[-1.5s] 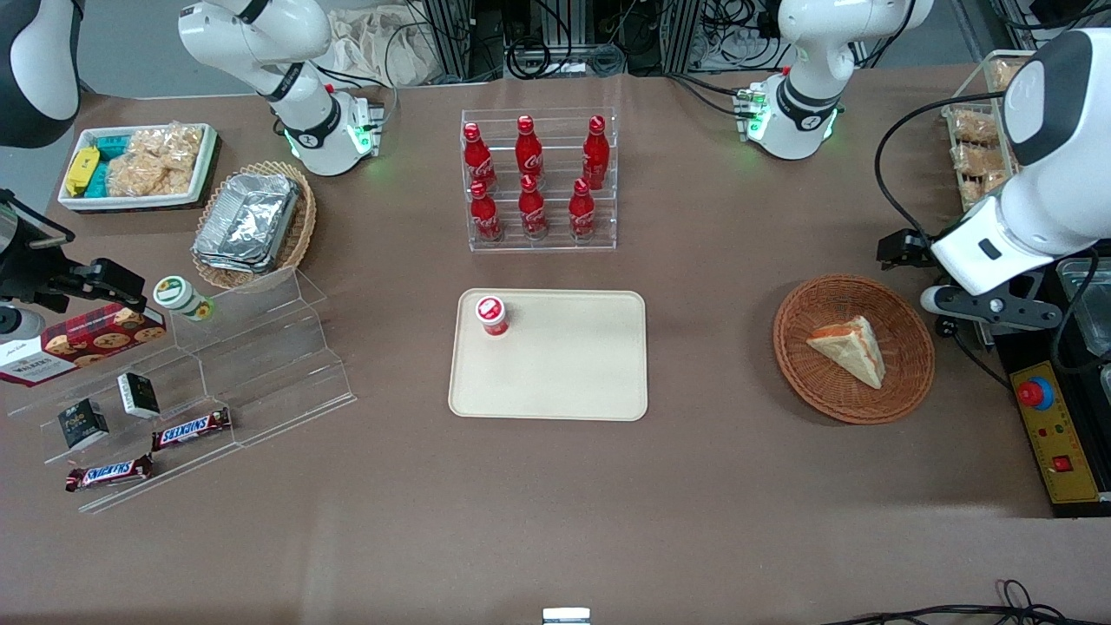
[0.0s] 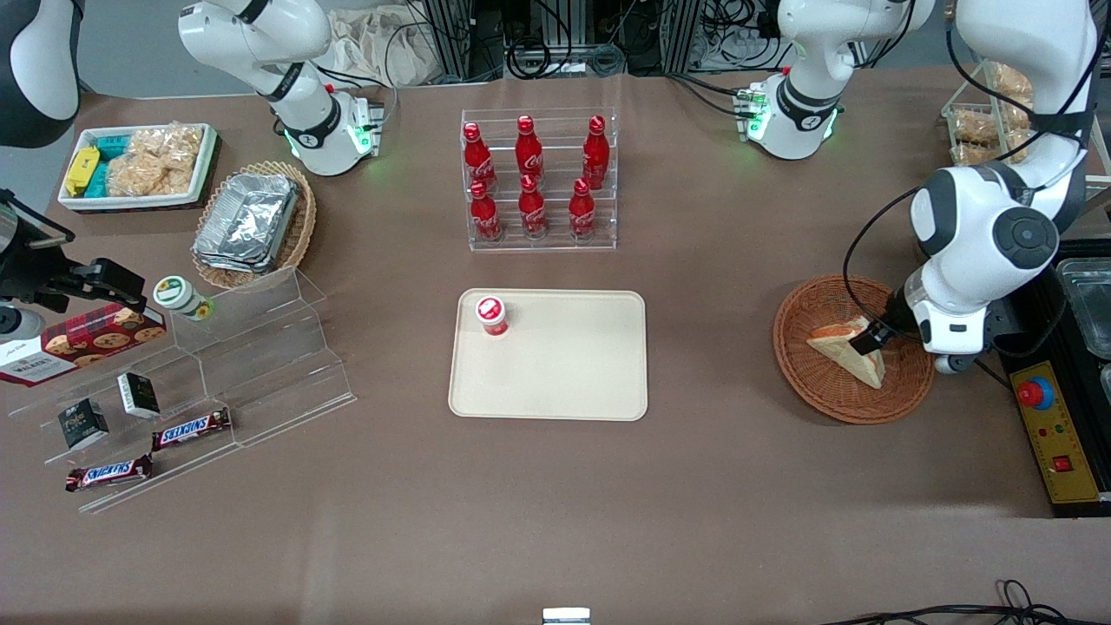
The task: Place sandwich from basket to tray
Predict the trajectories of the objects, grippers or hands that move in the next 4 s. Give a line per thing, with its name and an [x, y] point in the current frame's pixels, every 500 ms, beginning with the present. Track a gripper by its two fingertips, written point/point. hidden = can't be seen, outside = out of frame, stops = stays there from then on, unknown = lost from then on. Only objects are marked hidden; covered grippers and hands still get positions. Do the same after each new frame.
triangular sandwich: [852, 349] [855, 353] [858, 356] [850, 360] [778, 361] [665, 370] hidden [618, 373] [618, 373]
right gripper: [856, 347]/[870, 326] [857, 352]/[871, 333] [857, 356]/[873, 340] [847, 355]/[864, 341] [769, 345]/[794, 338] [646, 367]/[669, 367] [616, 369]/[640, 369] [640, 370]/[667, 370] [755, 350]/[783, 350]

